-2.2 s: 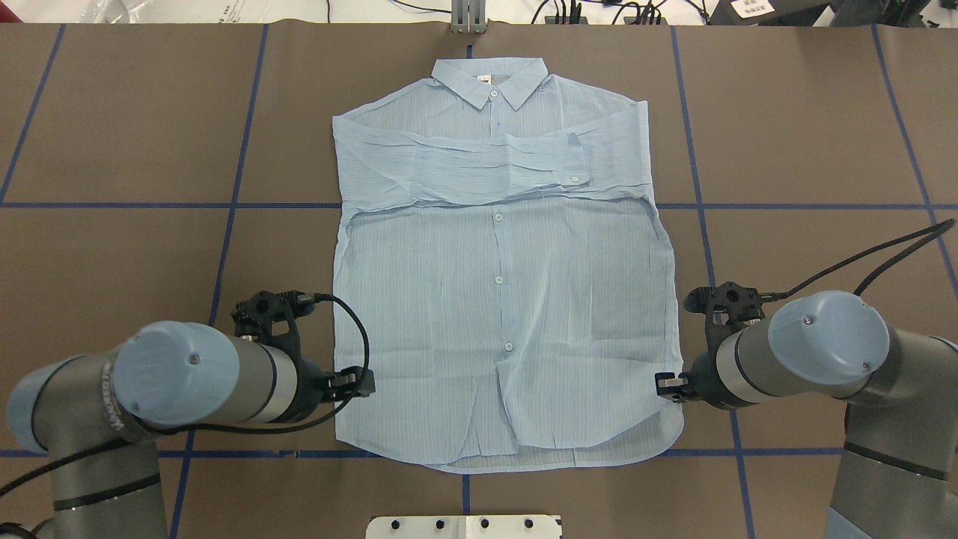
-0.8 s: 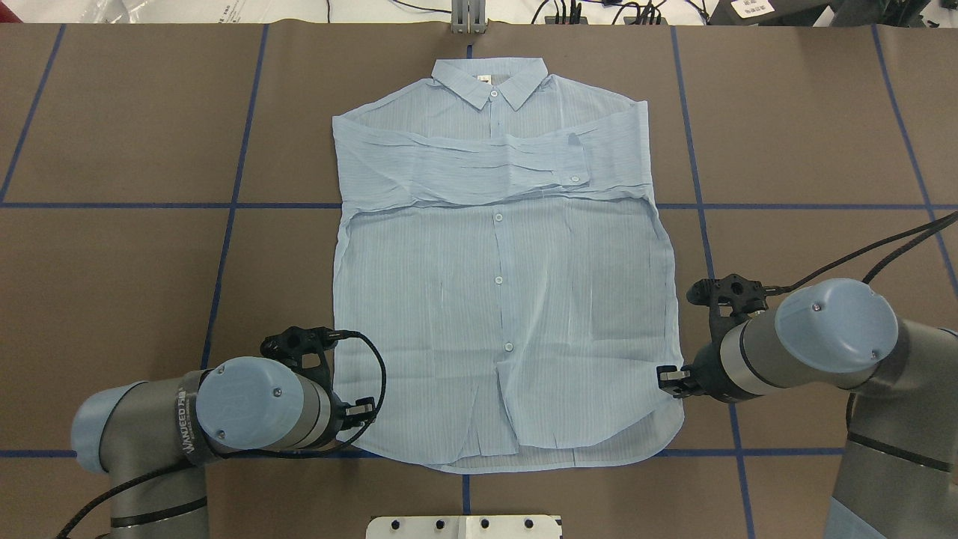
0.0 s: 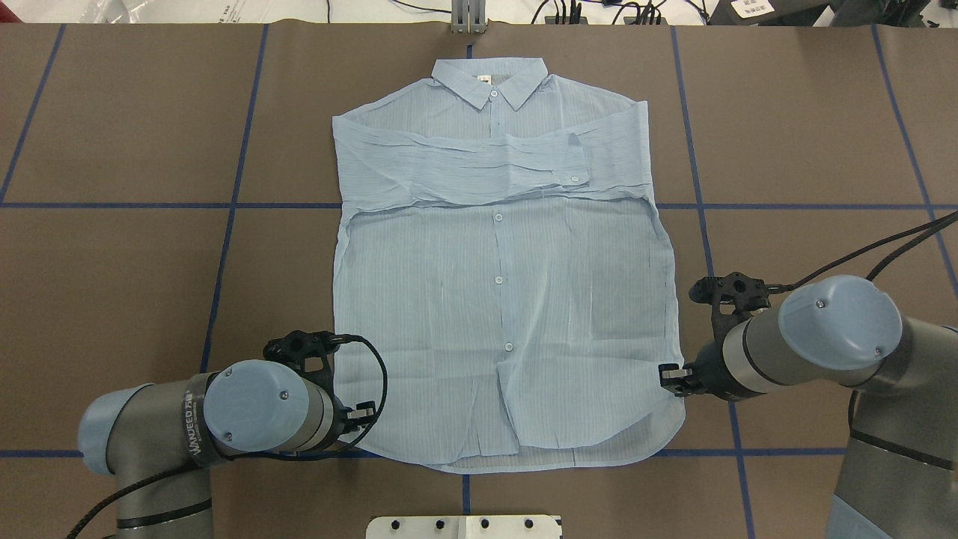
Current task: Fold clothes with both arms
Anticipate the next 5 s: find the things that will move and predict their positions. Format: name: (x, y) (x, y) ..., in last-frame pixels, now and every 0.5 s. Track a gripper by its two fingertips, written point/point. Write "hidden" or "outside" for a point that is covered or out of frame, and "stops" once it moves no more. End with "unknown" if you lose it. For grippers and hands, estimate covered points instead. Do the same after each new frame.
light blue shirt: (503, 275) (503, 275) (503, 275) (504, 270) (502, 242) (500, 212) (500, 189) (497, 178) (493, 162) stops
robot's left gripper: (325, 428)/(357, 422) (330, 430)/(357, 425) (342, 426)/(345, 425) (343, 402)/(344, 402) (325, 328)/(326, 328) (307, 276)/(308, 276) (315, 215)/(315, 215) (307, 136)/(307, 136) (319, 105)/(319, 105) (328, 98)/(328, 97) (326, 92)/(326, 92)
robot's right gripper: (677, 388)/(677, 388) (680, 387)/(680, 387) (679, 386)/(679, 386) (686, 365)/(686, 365) (682, 318)/(682, 318) (685, 269)/(685, 269) (687, 172)/(687, 172) (673, 114)/(673, 114) (657, 87)/(657, 87) (654, 74)/(654, 74) (653, 73)/(653, 73)

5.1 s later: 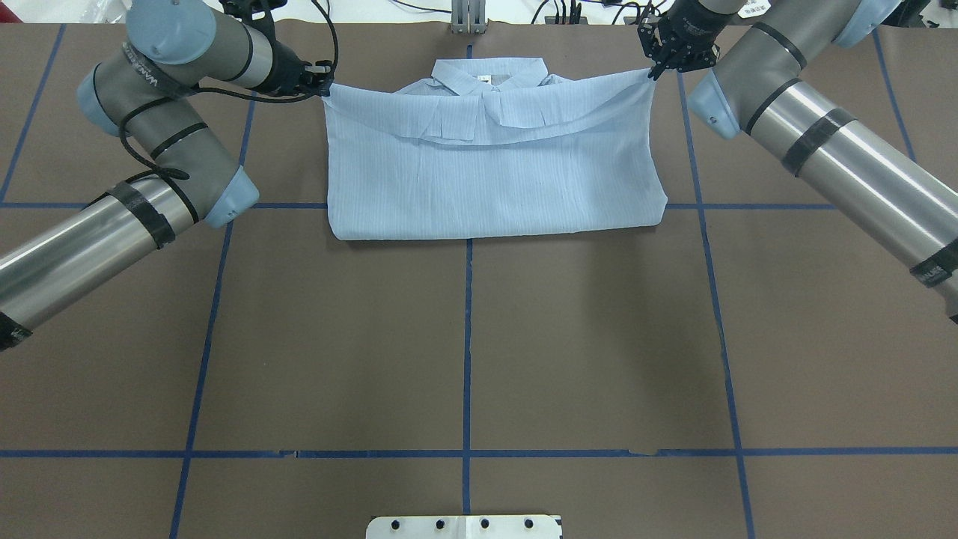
light blue shirt: (494, 156) (494, 156) (495, 157) (495, 159) (495, 159) (495, 159) (495, 159) (495, 159) (496, 160) (533, 188) (569, 215)
robot's left gripper: (327, 92)/(327, 92) (331, 88)/(332, 88) (329, 88)/(333, 87) (310, 90)/(348, 80) (310, 87)/(355, 72) (312, 87)/(358, 71) (311, 88)/(357, 71) (307, 92)/(352, 75) stops
robot's right gripper: (653, 75)/(653, 75) (658, 85)/(658, 85) (651, 87)/(652, 87) (635, 82)/(664, 94) (632, 128)/(680, 144) (629, 179)/(677, 192) (634, 195)/(674, 206) (639, 201)/(674, 210) (654, 207)/(659, 209) (673, 228)/(674, 228) (733, 296)/(734, 296)

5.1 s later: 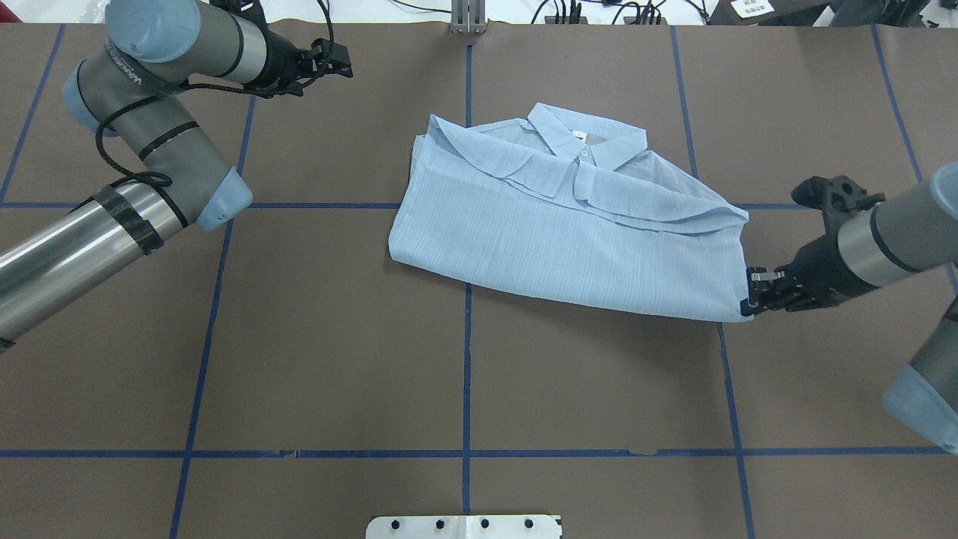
light blue shirt: (573, 219) (594, 281) (610, 357) (617, 392) (617, 392) (617, 392) (617, 392) (617, 392) (617, 392) (617, 392) (604, 381)
robot's left gripper: (303, 90)/(349, 73) (296, 95)/(341, 77) (295, 96)/(340, 78) (309, 105)/(355, 88) (370, 185)/(417, 166) (417, 272)/(467, 249) (426, 303)/(476, 278) (422, 305)/(469, 283) (427, 304)/(467, 285) (432, 306)/(463, 292) (451, 303)/(452, 303)
robot's right gripper: (739, 308)/(740, 308) (721, 471)/(721, 471) outside (652, 480)/(695, 474) (605, 344)/(661, 342) (617, 288)/(673, 293) (618, 284)/(673, 291) (619, 272)/(675, 280) (621, 270)/(677, 279) (623, 268)/(679, 277) (627, 265)/(683, 275)

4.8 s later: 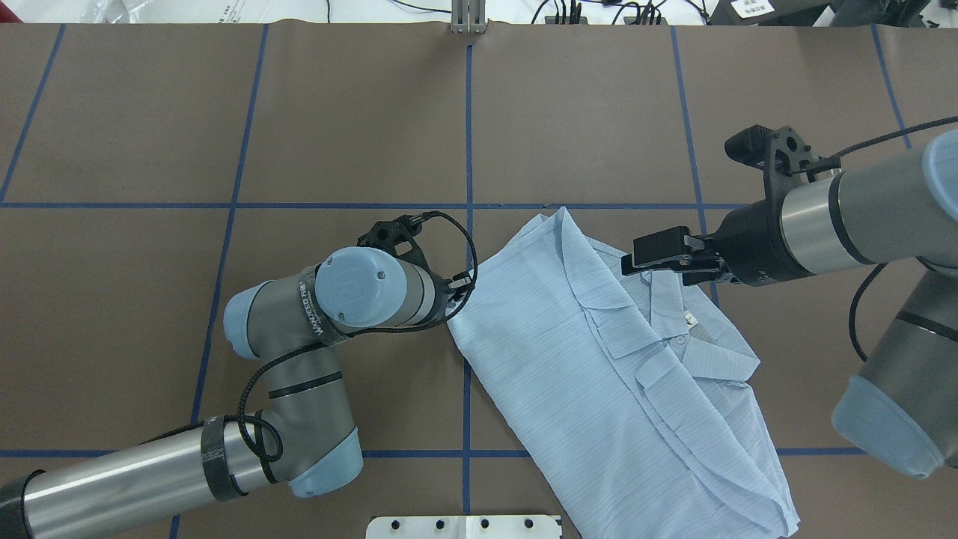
light blue shirt: (618, 392) (585, 365) (553, 338) (520, 303) (501, 272) stops
robot's left gripper: (443, 304)/(455, 298) (447, 286)/(448, 285) (408, 207)/(409, 207) (405, 139)/(406, 138) (419, 99)/(420, 98) (408, 99)/(422, 91) (366, 110)/(409, 89) (300, 149)/(350, 134) (276, 166)/(332, 153) (279, 170)/(334, 156) (283, 170)/(338, 156)
robot's right gripper: (625, 267)/(680, 276) (634, 258)/(691, 270) (637, 254)/(694, 266) (638, 252)/(695, 265) (639, 252)/(696, 265) (639, 255)/(696, 267) (609, 267)/(669, 277) (537, 296)/(602, 299) (516, 332)/(576, 324) (505, 369)/(561, 356) (513, 380)/(568, 367)

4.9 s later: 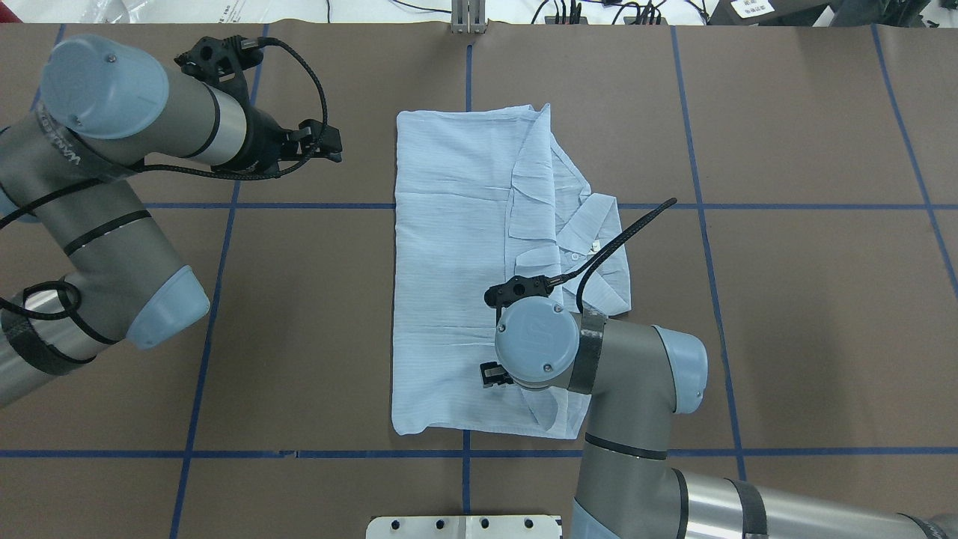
robot's left gripper: (282, 170)/(338, 156) (284, 171)/(339, 157) (287, 174)/(342, 160) (296, 182)/(350, 167) (303, 187)/(357, 172) (306, 188)/(360, 173) stops
robot's right gripper: (511, 379)/(566, 366) (525, 382)/(579, 368) (538, 370)/(593, 356) (560, 369)/(616, 352) (582, 368)/(637, 351) (646, 364)/(702, 343) (638, 349)/(694, 327) (559, 309)/(614, 287) (540, 274)/(588, 251) (542, 269)/(589, 245) (563, 255)/(610, 231)

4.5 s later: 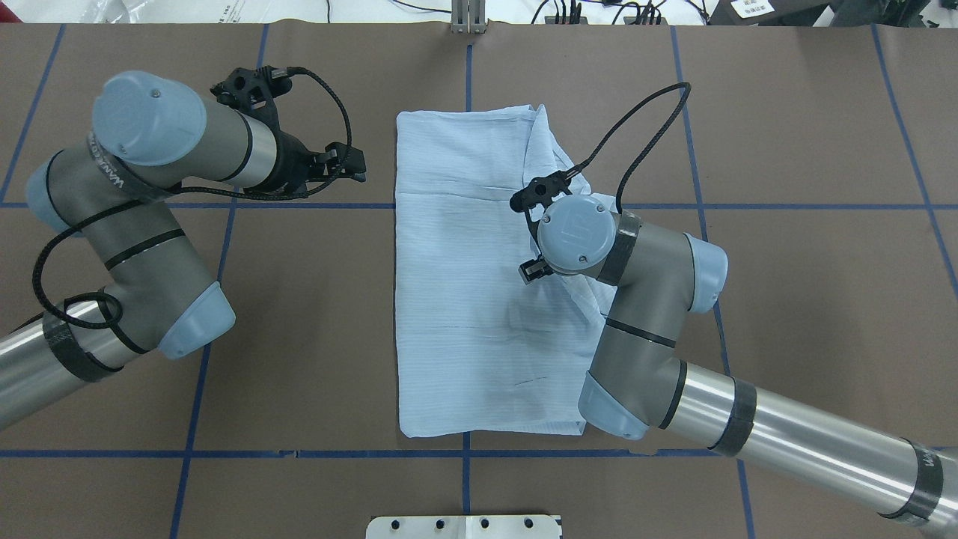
robot's left gripper: (309, 190)/(361, 176) (312, 191)/(364, 176) (320, 196)/(372, 178) (326, 204)/(378, 185) (382, 297)/(433, 271) (406, 390)/(456, 359) (401, 427)/(452, 396) (400, 431)/(450, 401) (401, 431)/(449, 403) (400, 430)/(446, 403) (406, 427)/(442, 407)
robot's right gripper: (542, 269)/(589, 244) (564, 254)/(611, 230) (646, 215)/(692, 184) (652, 213)/(699, 183) (645, 242)/(697, 221) (641, 257)/(696, 243) (633, 262)/(689, 249) stops

